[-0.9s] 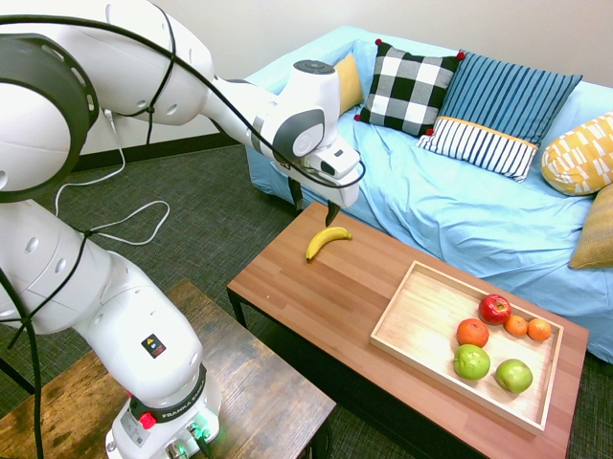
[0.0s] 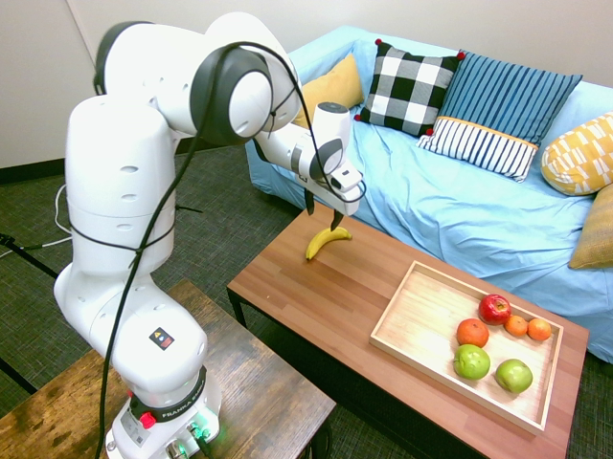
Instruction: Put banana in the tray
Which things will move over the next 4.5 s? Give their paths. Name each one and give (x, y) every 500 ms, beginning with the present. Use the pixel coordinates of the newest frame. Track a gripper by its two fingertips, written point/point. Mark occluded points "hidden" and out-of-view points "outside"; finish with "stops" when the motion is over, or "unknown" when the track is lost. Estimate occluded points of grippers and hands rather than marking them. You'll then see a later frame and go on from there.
yellow banana: (326, 239) (326, 239) (326, 239) (326, 239) (332, 242) (378, 261) (424, 280) (430, 303) (423, 307) (421, 308)
robot gripper: (310, 214)/(332, 230) (315, 228)/(332, 244) (312, 235)/(328, 251) (318, 235)/(328, 245) (328, 236)/(335, 244) (374, 253)/(381, 263) (420, 271)/(428, 281) (425, 295)/(433, 305) (419, 299)/(427, 309) (418, 300)/(426, 311)

